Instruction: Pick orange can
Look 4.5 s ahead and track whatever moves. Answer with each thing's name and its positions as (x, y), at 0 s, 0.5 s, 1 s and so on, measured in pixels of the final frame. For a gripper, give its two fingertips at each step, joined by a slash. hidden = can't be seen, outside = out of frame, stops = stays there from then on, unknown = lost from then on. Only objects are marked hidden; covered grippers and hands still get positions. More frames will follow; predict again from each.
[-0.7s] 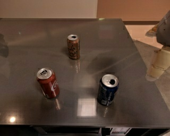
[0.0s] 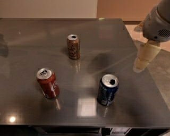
orange LaCroix can: (74, 47) (74, 47) (74, 47) (74, 47) (74, 47) (74, 47) (74, 46) (73, 44) (72, 35) (72, 29)
robot gripper: (137, 70)/(135, 30) (121, 61)/(121, 26) (105, 54)/(107, 24) (89, 50)/(94, 24) (74, 49)/(82, 25) (68, 50)/(75, 29) (68, 49)/(72, 34) (68, 45)/(71, 36) (68, 37)/(70, 26) (67, 30)/(70, 19)

